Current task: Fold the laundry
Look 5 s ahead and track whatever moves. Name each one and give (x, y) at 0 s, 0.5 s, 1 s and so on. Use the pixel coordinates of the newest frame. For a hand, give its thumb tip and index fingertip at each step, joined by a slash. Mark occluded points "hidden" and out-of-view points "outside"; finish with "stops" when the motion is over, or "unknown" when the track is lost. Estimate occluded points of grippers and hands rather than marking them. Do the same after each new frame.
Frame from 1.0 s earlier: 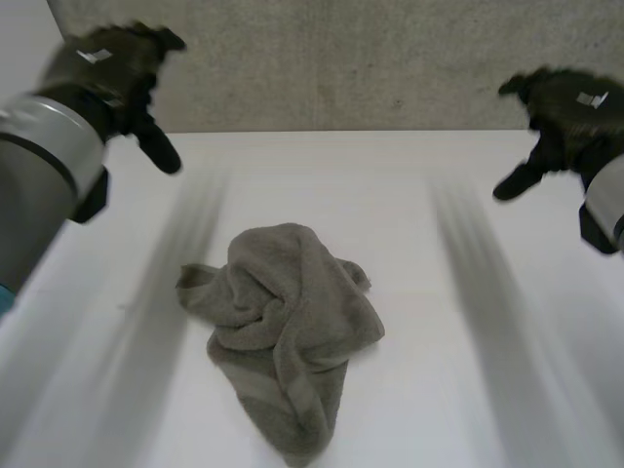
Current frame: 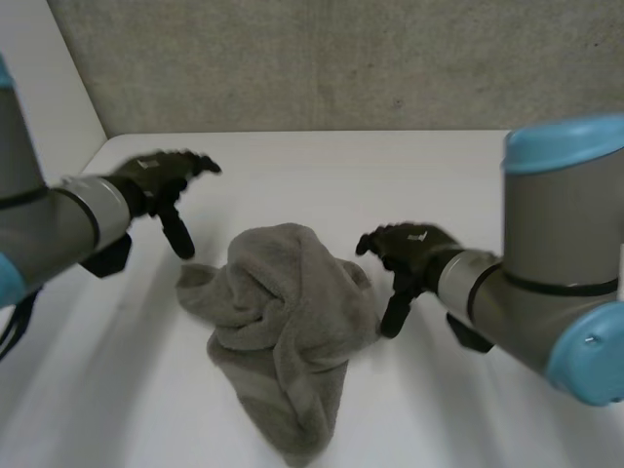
gray towel: (286, 327) (299, 312) (312, 298) (321, 254) (323, 165) (321, 138) (315, 202) (310, 254) (310, 254) (323, 207) (349, 170)
left robot hand: (186, 254)/(218, 171) (211, 282)/(241, 193) (236, 310)/(263, 216) (243, 266)/(266, 184) (223, 115)/(237, 70) (208, 72)/(222, 39) (203, 189)/(226, 131) (200, 284)/(230, 210) (206, 287)/(231, 241) (172, 193)/(191, 164) (155, 73)/(170, 43)
right robot hand: (387, 333)/(359, 252) (402, 327)/(372, 261) (416, 321)/(386, 271) (434, 261)/(407, 223) (456, 122)/(440, 89) (465, 86)/(452, 55) (454, 206)/(432, 172) (444, 305)/(414, 269) (442, 312)/(412, 276) (473, 210)/(446, 179) (509, 90)/(485, 63)

